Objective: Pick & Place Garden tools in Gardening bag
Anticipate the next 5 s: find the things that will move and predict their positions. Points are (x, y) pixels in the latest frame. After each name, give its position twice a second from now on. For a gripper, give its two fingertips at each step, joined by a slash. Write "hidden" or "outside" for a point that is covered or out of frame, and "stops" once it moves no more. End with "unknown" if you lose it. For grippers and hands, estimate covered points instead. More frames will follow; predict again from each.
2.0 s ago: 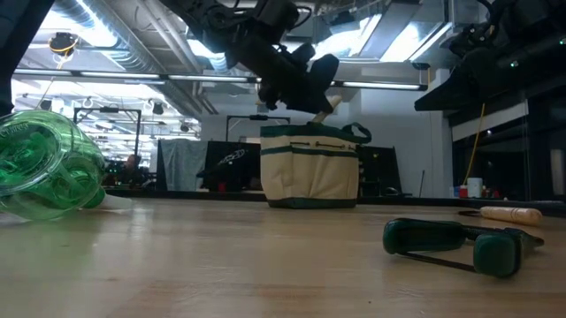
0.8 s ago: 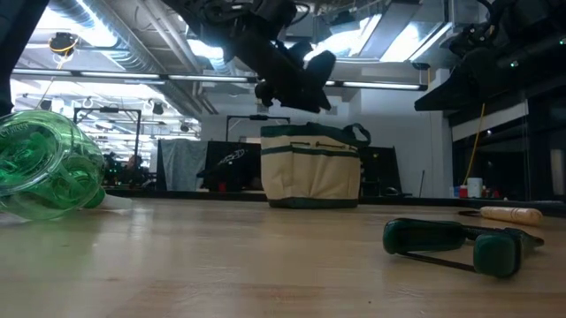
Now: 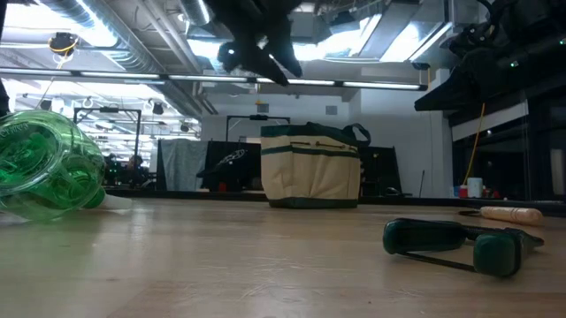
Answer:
green spray bottle: (53, 167) (53, 167) (53, 167) (53, 167) (49, 167) (47, 168) (39, 168) (27, 168) (13, 171) (55, 163) (143, 137)
robot's left gripper: (286, 83)/(298, 75) (231, 72)/(248, 56) (129, 96)/(156, 91) (83, 146)/(111, 149) (64, 172)/(95, 174) (62, 168)/(89, 170) (64, 155)/(96, 159) (25, 186)/(71, 189) (12, 201)/(37, 204) (108, 195)/(126, 193) (215, 173)/(228, 165)

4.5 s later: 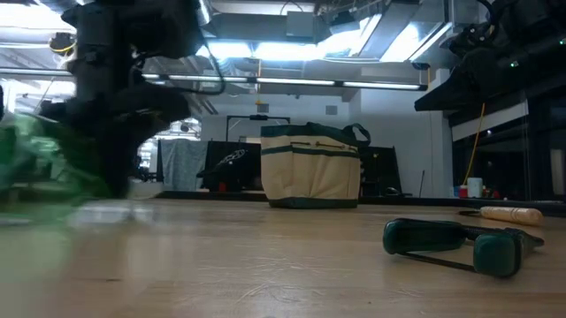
green spray bottle: (49, 165) (137, 139) (226, 113) (285, 87) (301, 61) (317, 55) (321, 63) (320, 77) (322, 97) (319, 117) (317, 130)
robot's left gripper: (98, 196)/(117, 194) (210, 174)/(223, 167) (274, 125)/(282, 118) (310, 60)/(316, 50) (314, 41)/(319, 31) (329, 37)/(335, 31) (329, 49)/(336, 45) (329, 73)/(336, 72) (334, 88)/(340, 88) (331, 105)/(338, 104) (327, 116)/(335, 113)

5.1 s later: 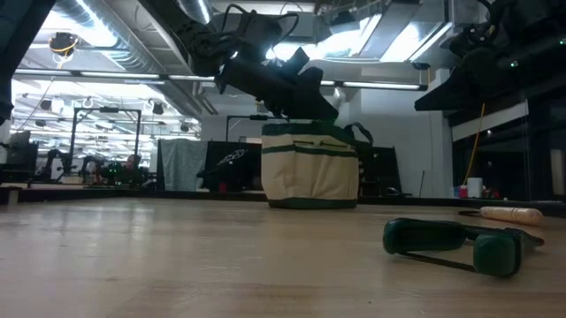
green spray bottle: (317, 132) (318, 135) (320, 139) (322, 142) stops
robot's left gripper: (327, 116)/(336, 113) (323, 118)/(335, 113) (326, 111)/(341, 104) (332, 109)/(346, 103) (322, 105)/(336, 99) (303, 120)/(309, 119) (296, 131)/(298, 131) (305, 151)/(307, 150) (316, 113)/(317, 113) (336, 90)/(337, 89) (317, 96)/(318, 96)

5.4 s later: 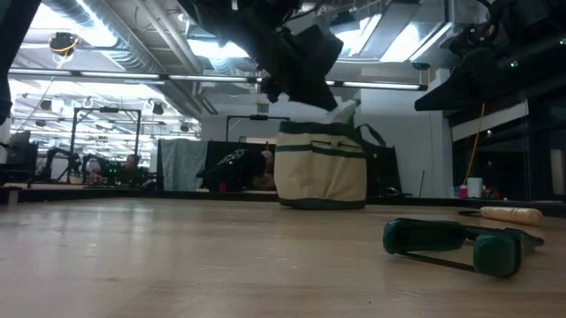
robot's left gripper: (333, 107)/(334, 106) (340, 77)/(342, 76) (357, 47)/(363, 37) (365, 33)/(373, 9) (372, 8)/outside outside outside (371, 24)/outside (373, 127)/(392, 113) (432, 167)/(459, 155) (421, 167)/(450, 158)

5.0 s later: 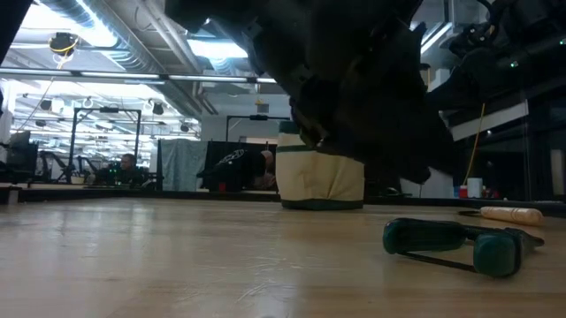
green pruning shears: (465, 246) (465, 246) (465, 246) (442, 238) (422, 227) (416, 220) (371, 218) (280, 203) (210, 193) (190, 125) (206, 95)
robot's left gripper: (421, 167)/(450, 158) (409, 177)/(436, 170) (414, 203)/(446, 200) (375, 226)/(399, 233) (374, 234)/(377, 235) (365, 240)/(368, 241) (330, 231)/(332, 232) (257, 194)/(258, 195) (196, 180)/(196, 182) (182, 121)/(183, 123) (210, 79)/(211, 81)

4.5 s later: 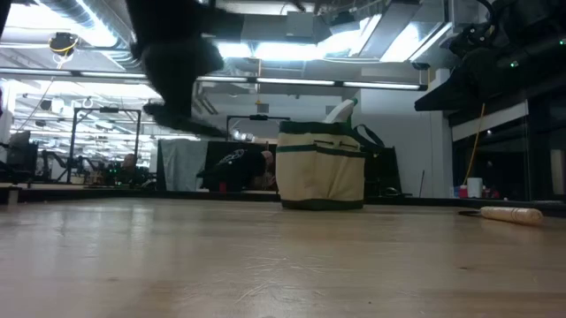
green pruning shears: (190, 125) (206, 95) (223, 66) (246, 33) (265, 17) (280, 22) (293, 15) (302, 16) (307, 47) (313, 81) (321, 92)
robot's left gripper: (182, 121)/(183, 123) (210, 79)/(211, 81) (219, 74)/(220, 75) (233, 45)/(234, 45) (252, 32)/(252, 31) (282, 42)/(283, 41) (299, 31)/(300, 29) (303, 12)/(304, 10) (300, 63)/(301, 61) (306, 85)/(308, 84) (306, 87)/(308, 87)

